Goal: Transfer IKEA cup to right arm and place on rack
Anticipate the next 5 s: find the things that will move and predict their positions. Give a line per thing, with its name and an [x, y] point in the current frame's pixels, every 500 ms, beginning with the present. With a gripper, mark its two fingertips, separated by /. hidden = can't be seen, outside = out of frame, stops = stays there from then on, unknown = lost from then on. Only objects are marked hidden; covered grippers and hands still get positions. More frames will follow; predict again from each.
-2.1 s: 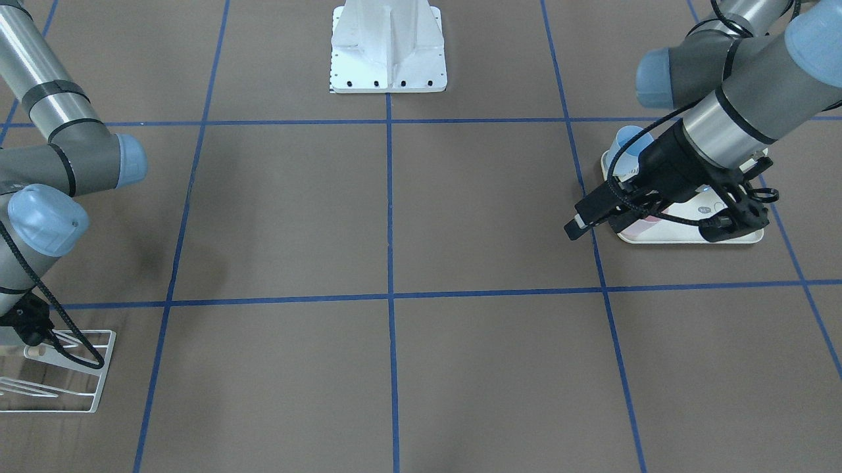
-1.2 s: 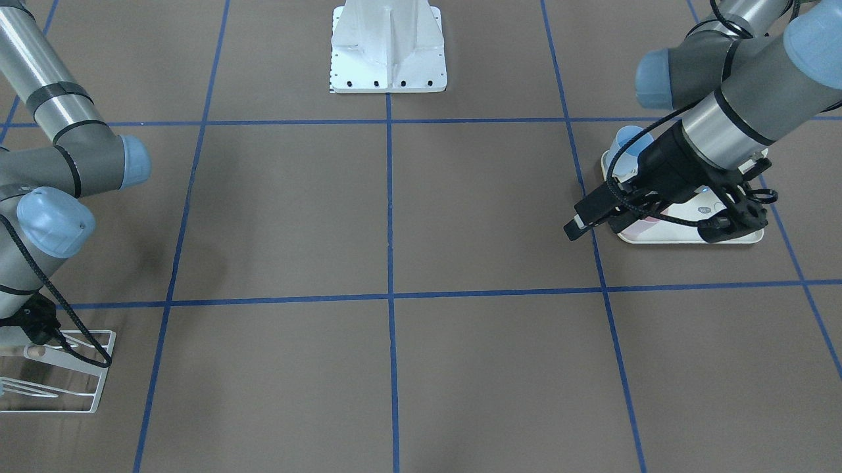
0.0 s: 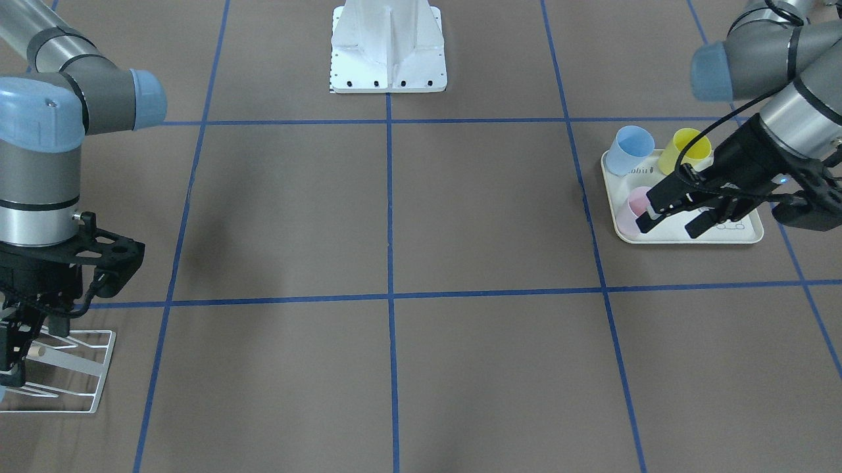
pink cup: [642, 212] [642, 212] [642, 212] [641, 210] [640, 208] [640, 206] [650, 207] [653, 206] [589, 190] [525, 175] [475, 162]
robot's left gripper: [675, 237]/[629, 231] [763, 231]/[711, 226] [741, 216]/[691, 213] [706, 213]/[659, 211] [686, 212]/[651, 210] [658, 206]/[657, 206] [678, 206]/[677, 206] [651, 206]/[650, 206] [578, 181]/[577, 181] [509, 159]/[508, 160] [486, 155]/[485, 155]
robot's right gripper: [51, 339]/[12, 385] [182, 283]/[119, 321] [271, 244]/[211, 275] [301, 222]/[246, 252] [308, 218]/[254, 248] [311, 217]/[258, 247] [324, 225]/[272, 257] [364, 219]/[315, 252] [414, 214]/[373, 248] [446, 188]/[414, 221] [454, 174]/[424, 205]

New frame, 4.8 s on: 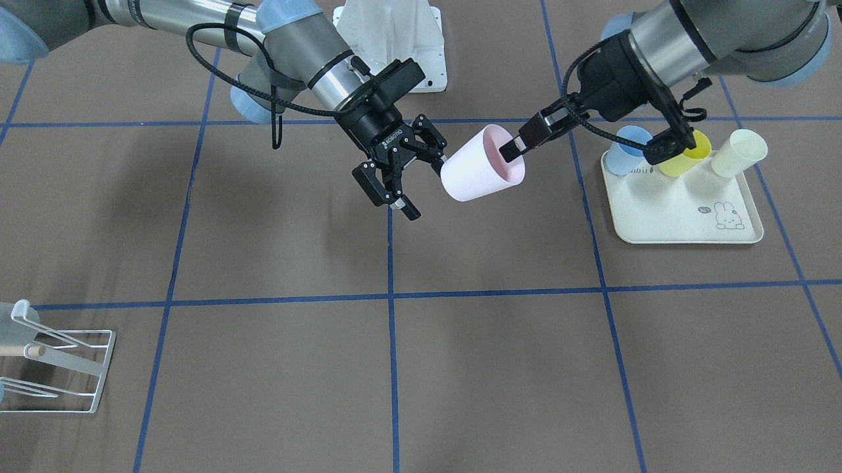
pink cup: [482, 164] [462, 158] [452, 154] [448, 153] [435, 162] [416, 175] [355, 197] [280, 220] [205, 244] [92, 265] [34, 281]
robot's left gripper: [490, 156]/[489, 157] [478, 153]/[478, 153] [468, 151]/[467, 151] [464, 149]/[463, 150] [470, 146]/[453, 149] [504, 150]/[469, 155] [569, 184]/[535, 186] [608, 199]/[574, 200] stops
robot's right gripper: [453, 177]/[423, 209] [453, 171]/[425, 201] [454, 172]/[430, 198] [453, 174]/[430, 197] [450, 178]/[428, 198] [428, 192]/[404, 212] [357, 215]/[329, 232] [239, 239]/[220, 257] [104, 262]/[106, 287] outside/[23, 301] outside

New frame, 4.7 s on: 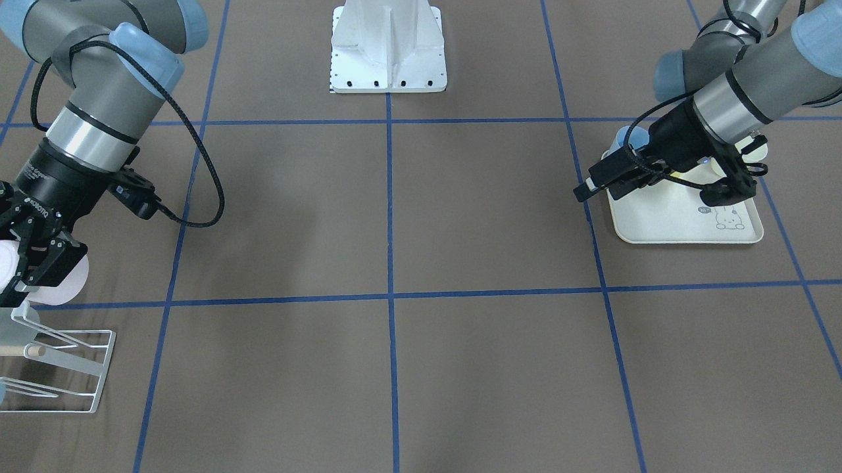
pink cup: [42, 273] [29, 286] [16, 299] [14, 308] [15, 316] [20, 319] [27, 318] [32, 318] [38, 319] stops
robot's left gripper: [607, 198]/[574, 199] [606, 198]/[572, 199] [604, 197]/[571, 198] [604, 197]/[570, 197] [603, 198]/[569, 198] [602, 198]/[568, 198] [602, 198]/[568, 198] [602, 198]/[568, 198] [601, 197]/[568, 197] [607, 198]/[573, 197] [665, 210]/[629, 205]
robot's right gripper: outside outside outside outside outside outside outside outside/[16, 347] outside/[22, 341] [11, 283]/[30, 317] [98, 264]/[72, 292]

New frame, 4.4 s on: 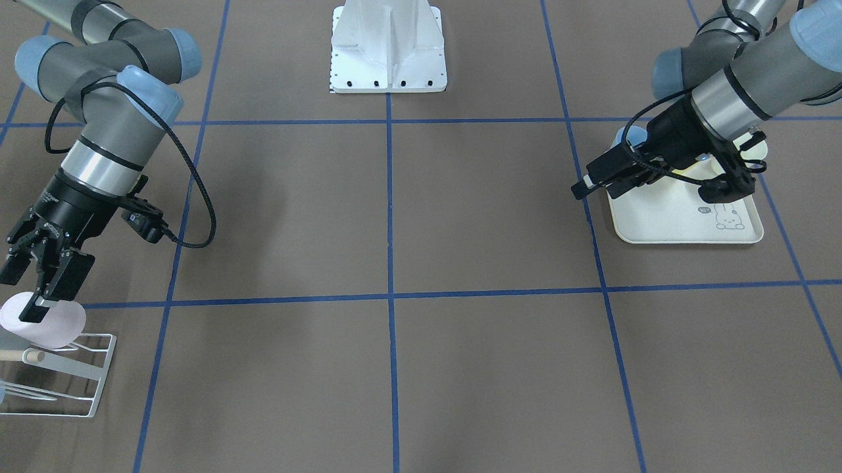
cream white cup: [738, 154] [738, 154] [738, 154] [738, 154] [738, 154] [738, 154] [737, 155] [736, 156] [741, 164] [751, 178] [761, 191]
robot's left gripper: [604, 197]/[570, 197] [652, 208]/[617, 204] [733, 209]/[691, 202] [820, 170]/[772, 165] [829, 141]/[782, 137] [816, 142]/[774, 138] [794, 149]/[755, 145] [771, 156]/[759, 155] [759, 154]/[758, 154] [792, 161]/[791, 161] [825, 187]/[825, 187]
robot's right gripper: [5, 286]/[28, 321] [81, 268]/[62, 297] [190, 244]/[137, 269] [271, 212]/[213, 237] [295, 194]/[240, 221] [296, 193]/[242, 221] [295, 194]/[241, 221] [295, 193]/[241, 220] [298, 192]/[244, 219] [315, 187]/[265, 217] [346, 196]/[300, 231]

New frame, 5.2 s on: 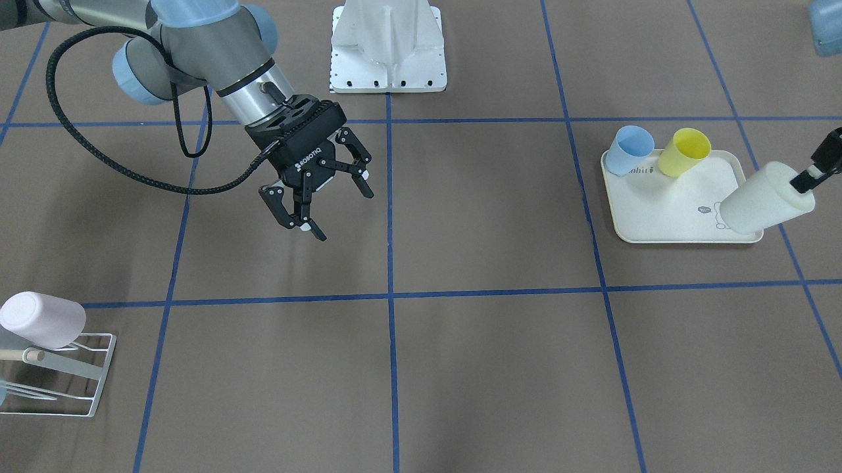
cream white cup: [766, 198] [658, 175] [555, 152] [509, 150] [463, 147] [450, 143] [443, 138] [435, 132] [398, 153] [355, 180] [311, 207]
robot's left gripper: [804, 192]/[804, 192] [711, 173]/[710, 173] [586, 147]/[585, 147] [501, 146]/[500, 146] [483, 142]/[483, 142] [469, 136]/[469, 136] [459, 129]/[458, 129] [456, 129]/[456, 129] [459, 127]/[448, 129] [509, 138]/[469, 141] [584, 187]/[546, 189]
robot's right gripper: [365, 199]/[322, 237] [396, 189]/[355, 229] [425, 157]/[390, 197] [437, 146]/[403, 184] [440, 141]/[408, 176] [441, 137]/[411, 170] [441, 138]/[414, 167] [439, 145]/[416, 168] [437, 149]/[415, 168] [420, 174]/[395, 192] [331, 207]/[302, 223]

